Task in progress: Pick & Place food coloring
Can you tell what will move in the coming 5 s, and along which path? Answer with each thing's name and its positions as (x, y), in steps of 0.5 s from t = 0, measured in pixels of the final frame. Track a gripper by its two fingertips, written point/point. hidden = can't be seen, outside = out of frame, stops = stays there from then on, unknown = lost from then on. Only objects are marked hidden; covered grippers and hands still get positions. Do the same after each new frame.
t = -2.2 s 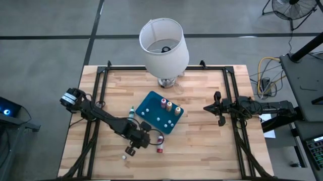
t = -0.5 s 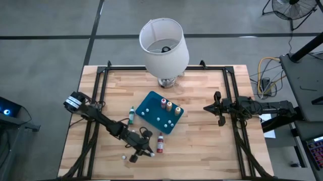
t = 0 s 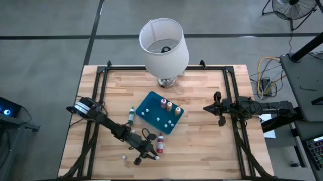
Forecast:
small white ball: (157, 158) (161, 161) (164, 162) (161, 165) (159, 168) (156, 170) (157, 171) (159, 171) (161, 171) (163, 171) (165, 172)
red food coloring bottle: (160, 144) (160, 144) (163, 145) (163, 145) (163, 146) (163, 146) (163, 146) (165, 146) stops
robot's left gripper: (159, 158)/(158, 160) (163, 161)/(162, 163) (166, 163)/(165, 165) (165, 166)/(163, 168) (160, 170)/(159, 172) (158, 171)/(157, 172) (158, 172)/(157, 174) (162, 173)/(160, 175) (163, 172)/(162, 174) (165, 171)/(164, 173) (167, 172)/(165, 174)

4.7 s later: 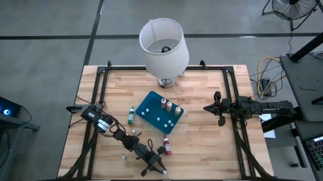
robot's left gripper: (167, 172)/(165, 175) (167, 172)/(165, 174) (167, 171)/(165, 174) (167, 170)/(165, 173) (163, 166)/(161, 169) (158, 158)/(156, 161) (159, 157)/(157, 159) (160, 156)/(157, 159) (150, 156)/(147, 159) (150, 153)/(148, 157) (158, 157)/(155, 161)

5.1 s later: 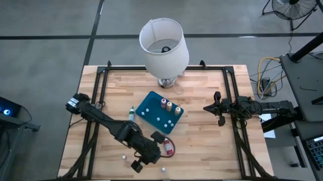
robot's left gripper: (159, 158)/(156, 161) (166, 163)/(161, 169) (168, 167)/(163, 172) (167, 168)/(162, 173) (167, 168)/(163, 173) (167, 169)/(163, 173) (166, 170)/(165, 171) (167, 167)/(166, 168) (167, 149)/(166, 150) (167, 131)/(166, 133) (159, 121)/(159, 123)

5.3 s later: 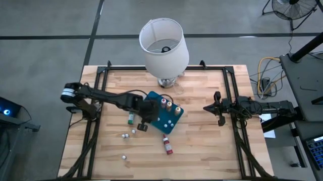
robot's left gripper: (155, 116)/(155, 118) (156, 107)/(155, 108) (160, 108)/(159, 109) (159, 110)/(159, 112) (156, 114)/(156, 115) (153, 114)/(153, 116) (152, 116)/(152, 117) (152, 116)/(152, 117) (153, 115)/(152, 118) (152, 114)/(152, 117) (147, 114)/(147, 117)

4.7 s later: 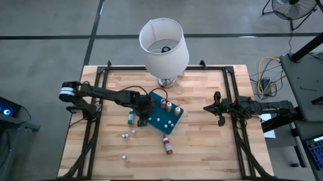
robot's left gripper: (151, 113)/(151, 116) (143, 116)/(143, 119) (139, 121)/(138, 124) (136, 123)/(136, 129) (135, 128)/(134, 133) (135, 129)/(134, 134) (137, 129)/(136, 134) (137, 130)/(137, 133) (137, 131)/(137, 132) (141, 125)/(140, 126) (147, 114)/(147, 116)

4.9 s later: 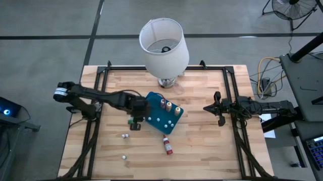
robot's left gripper: (145, 116)/(145, 118) (152, 109)/(152, 111) (153, 109)/(153, 111) (154, 110)/(154, 111) (156, 112)/(156, 113) (156, 113)/(155, 114) (156, 112)/(156, 115) (156, 112)/(155, 114) (155, 109)/(154, 112) (144, 116)/(144, 119) (135, 122)/(134, 125)

